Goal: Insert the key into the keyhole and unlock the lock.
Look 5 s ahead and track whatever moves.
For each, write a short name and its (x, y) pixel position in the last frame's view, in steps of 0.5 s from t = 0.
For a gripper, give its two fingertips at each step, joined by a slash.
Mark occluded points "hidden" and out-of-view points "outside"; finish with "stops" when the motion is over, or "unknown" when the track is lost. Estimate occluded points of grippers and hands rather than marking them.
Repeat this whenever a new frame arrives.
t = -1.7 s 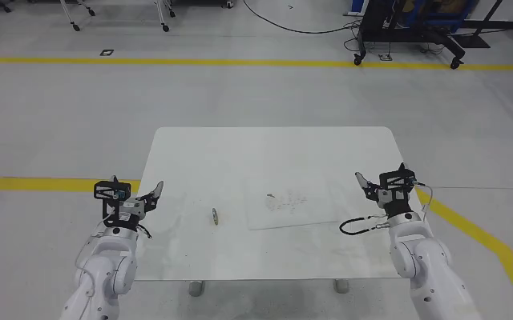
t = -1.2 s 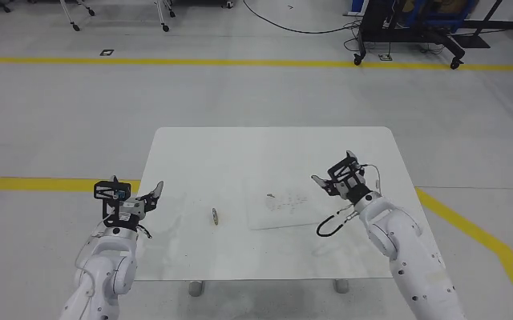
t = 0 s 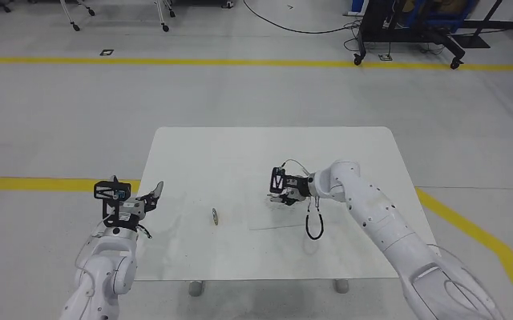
small silver key: (271, 195) (270, 193) (268, 191) (267, 189) (267, 187) (268, 185) (269, 182) (269, 179) (263, 181) (256, 182) (251, 170)
robot's left gripper: (116, 178)/(168, 184) (116, 177)/(168, 184) (116, 177)/(168, 184) (115, 177)/(167, 183) (184, 146)/(226, 175) (219, 141)/(248, 172) (216, 144)/(244, 172) (214, 137)/(249, 162) (214, 144)/(230, 162) (237, 153)/(242, 170) (237, 154)/(231, 166)
robot's right gripper: (270, 202)/(273, 185) (267, 201)/(268, 189) (263, 192)/(263, 191) (264, 190)/(264, 189) (264, 186)/(264, 186) (265, 180)/(265, 180) (264, 176)/(264, 176) (268, 177)/(268, 177) (267, 174)/(267, 173) (259, 177)/(259, 177) (252, 159)/(252, 158)

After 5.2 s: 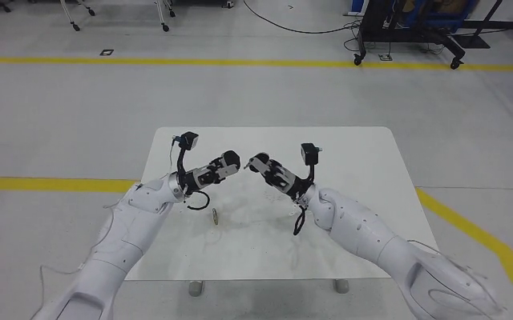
small silver key: (248, 166) (248, 163) (247, 161) (245, 159) (244, 158) (258, 182) (260, 187) (261, 186) (262, 186) (298, 162) (301, 161)
robot's left gripper: (238, 157)/(234, 170) (244, 162)/(242, 169) (245, 163)/(244, 168) (241, 161)/(241, 161) (240, 158)/(240, 159) (256, 184)/(256, 184) (257, 187)/(257, 187) (258, 189)/(258, 189) (255, 180)/(257, 186) (220, 163)/(234, 179) (186, 204)/(227, 215)
robot's right gripper: (251, 158)/(251, 158) (249, 156)/(249, 156) (247, 156)/(247, 156) (246, 157)/(246, 156) (249, 170)/(252, 153) (268, 188)/(271, 170) (263, 192)/(263, 185) (259, 190)/(260, 188) (263, 186)/(263, 185) (300, 163)/(300, 163) (302, 162)/(302, 162)

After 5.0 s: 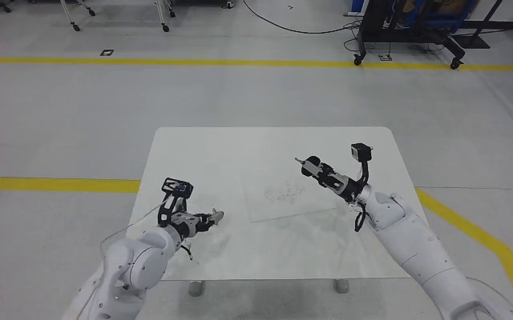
small silver key: (301, 161) (301, 161) (301, 161) (300, 161) (300, 161) (300, 161) (300, 161) (300, 161) (300, 161) (283, 159) (267, 164)
brass padlock: (215, 216) (215, 216) (215, 216) (219, 210) (225, 201) (231, 192) (237, 186) (243, 181) (249, 175) (247, 163) (245, 154)
robot's left gripper: (186, 204)/(227, 215) (199, 204)/(236, 209) (209, 211)/(226, 213) (218, 214)/(218, 214) (232, 189)/(232, 189) (232, 180)/(232, 180) (236, 175)/(236, 175) (242, 177)/(243, 177) (250, 174)/(250, 174) (252, 159)/(252, 158) (247, 147)/(247, 147)
robot's right gripper: (302, 162)/(302, 162) (302, 162)/(302, 162) (302, 162)/(302, 162) (302, 162)/(302, 162) (302, 162)/(302, 162) (303, 163)/(302, 161) (302, 162)/(302, 162) (302, 162)/(302, 162) (304, 162)/(304, 162) (288, 158)/(288, 158) (268, 165)/(268, 165)

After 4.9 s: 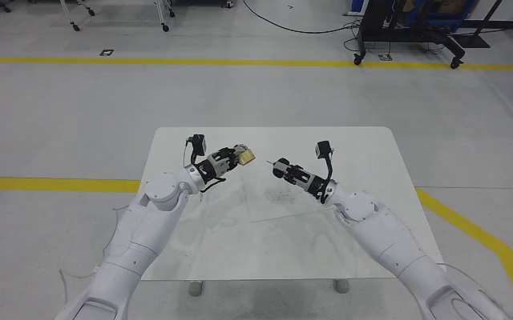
small silver key: (271, 163) (253, 167) (252, 165) (250, 162) (249, 160) (249, 159) (249, 157) (250, 156) (251, 156) (248, 157) (246, 156)
robot's left gripper: (247, 147)/(247, 146) (243, 143)/(243, 143) (243, 144)/(243, 144) (242, 143)/(242, 142) stops
robot's right gripper: (274, 163)/(274, 163) (256, 167)/(256, 167) (255, 161)/(255, 161) (253, 159)/(253, 160) (252, 160)/(252, 160) (251, 157)/(251, 157) (252, 155)/(252, 155) (252, 156)/(252, 156) (252, 155)/(253, 155) (249, 156)/(249, 156) (243, 156)/(243, 156)

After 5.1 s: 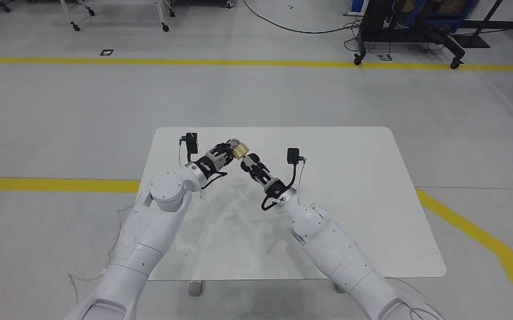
robot's right gripper: (243, 156)/(244, 156) (246, 153)/(246, 153) (245, 154)/(248, 158) (247, 158)/(247, 158) (245, 155)/(246, 159) (244, 166)/(244, 166) (246, 163)/(240, 176) (251, 157)/(248, 164) (249, 159)/(249, 159) (254, 165)/(254, 165) (256, 161)/(250, 171)

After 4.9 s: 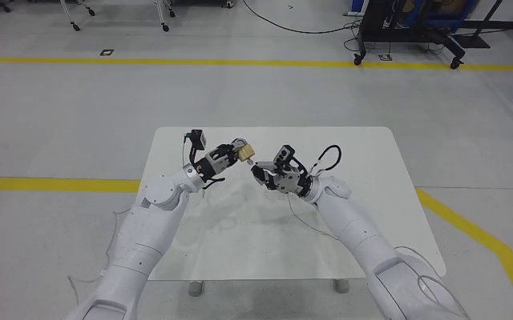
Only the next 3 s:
small silver key: (249, 161) (251, 162) (255, 165) (259, 172) (262, 180) (263, 184) (260, 185)
brass padlock: (244, 150) (245, 151) (248, 154) (251, 164) (253, 174) (256, 184) (256, 192)
robot's left gripper: (246, 141)/(246, 140) (248, 142)/(248, 142) (250, 143)/(250, 143) (247, 142)/(247, 142) (253, 161)/(253, 161) (254, 179)/(255, 178) (249, 195)/(272, 179)
robot's right gripper: (256, 161)/(251, 169) (251, 160)/(248, 166) (254, 163)/(254, 164) (273, 148)/(258, 166) (356, 154)/(319, 159) stops

